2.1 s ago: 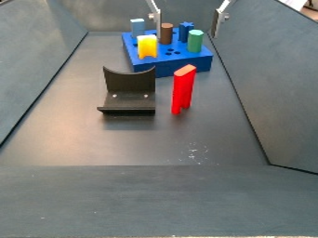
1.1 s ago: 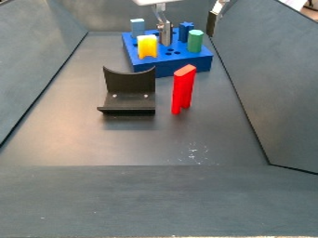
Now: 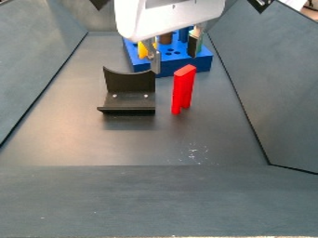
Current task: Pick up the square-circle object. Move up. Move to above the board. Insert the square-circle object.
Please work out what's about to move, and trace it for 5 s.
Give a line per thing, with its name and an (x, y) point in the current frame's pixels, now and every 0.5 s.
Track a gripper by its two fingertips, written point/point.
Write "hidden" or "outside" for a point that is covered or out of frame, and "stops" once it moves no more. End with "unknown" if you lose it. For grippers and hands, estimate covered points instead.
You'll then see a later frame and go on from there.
red square-circle peg: (183, 88) (183, 88) (183, 88) (183, 88) (183, 88) (183, 88) (184, 88) (186, 80) (189, 67) (198, 44) (207, 19)
gripper: (158, 70)/(189, 57) (163, 80)/(191, 65) (170, 88)/(196, 73) (169, 95)/(195, 79) (168, 94)/(194, 78) (176, 89)/(187, 82) (176, 87)/(188, 81) (179, 87)/(190, 80) (181, 67)/(193, 61) (189, 43)/(202, 38) (202, 5)/(215, 1)

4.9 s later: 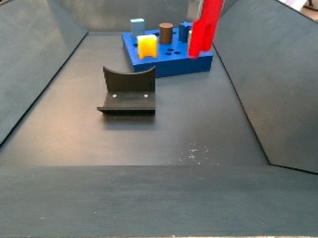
red square-circle peg: (206, 23) (213, 1) hidden hidden hidden hidden hidden hidden (167, 2) (168, 6) (171, 9)
gripper: (199, 14)/(212, 9) outside outside outside outside outside outside outside outside outside (166, 6)/(176, 5)

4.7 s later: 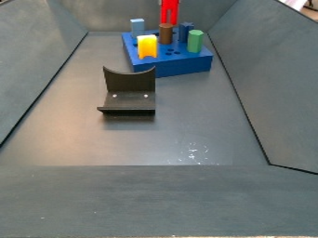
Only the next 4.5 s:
red square-circle peg: (169, 8) (173, 10) (175, 12) (177, 14) (178, 15) (178, 15) (177, 15) (178, 16) (176, 19) (176, 23)
gripper: (163, 3)/(174, 2) (167, 7)/(178, 6) (169, 9)/(180, 8) (171, 11)/(181, 10) (171, 12)/(182, 11) (172, 12)/(183, 11) (171, 12)/(181, 10) (174, 14)/(184, 12) (171, 18)/(181, 16) (168, 24)/(178, 22)

